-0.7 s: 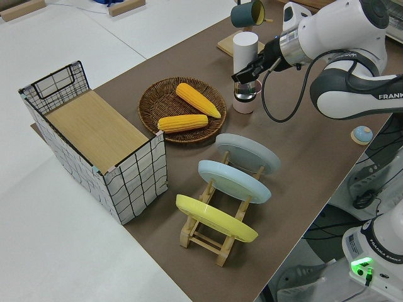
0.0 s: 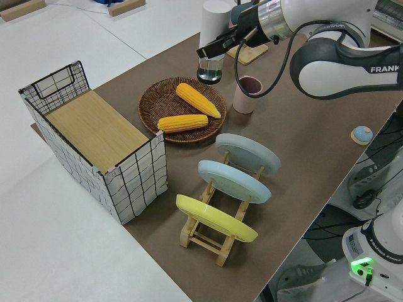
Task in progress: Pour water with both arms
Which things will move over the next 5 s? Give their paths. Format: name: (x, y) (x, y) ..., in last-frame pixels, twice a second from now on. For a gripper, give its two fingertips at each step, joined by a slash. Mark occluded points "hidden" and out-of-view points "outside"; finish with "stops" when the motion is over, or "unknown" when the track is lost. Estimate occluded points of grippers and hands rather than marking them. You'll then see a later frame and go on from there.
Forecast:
white bottle with clear base: (213, 42) (159, 46) (122, 58) (109, 82) (97, 106) (94, 112) stops
robot's left gripper: (212, 44)/(199, 53) (160, 33)/(144, 42) (118, 69)/(97, 82) (107, 92)/(84, 106) (104, 109)/(82, 123) (106, 106)/(79, 123) (112, 106)/(79, 127) (130, 114)/(95, 138) (158, 104)/(123, 129) (199, 73)/(168, 96) (237, 52)/(213, 69)

